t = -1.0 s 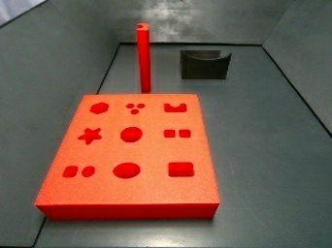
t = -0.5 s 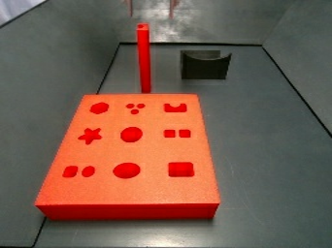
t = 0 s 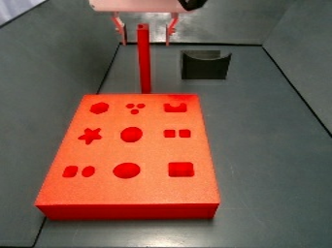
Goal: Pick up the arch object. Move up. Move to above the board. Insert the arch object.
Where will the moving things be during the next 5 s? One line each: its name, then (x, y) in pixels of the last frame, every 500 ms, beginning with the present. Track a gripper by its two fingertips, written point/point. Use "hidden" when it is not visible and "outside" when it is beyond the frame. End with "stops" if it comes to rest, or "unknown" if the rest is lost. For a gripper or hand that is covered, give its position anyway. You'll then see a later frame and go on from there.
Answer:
red arch peg: (144, 57) (144, 57) (147, 57) (148, 54) (144, 32) (141, 10) (137, 1) (139, 0) (147, 0) (148, 0) (143, 3)
gripper: (166, 45)/(129, 45) (156, 46)/(140, 46) (159, 43)/(142, 43) (159, 39)/(143, 40) (159, 18)/(141, 19) outside outside outside outside outside outside

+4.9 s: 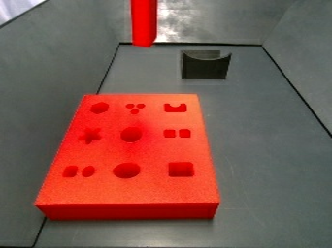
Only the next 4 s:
red arch peg: (143, 0) (142, 16) (145, 31) (162, 43) (179, 56) (184, 62) (177, 65) (179, 76) (180, 88)
gripper: outside outside outside (172, 26)/(161, 17) (187, 44)/(181, 35) (190, 52)/(186, 42) (183, 55)/(179, 45) (189, 63)/(185, 53) (185, 84)/(183, 73)

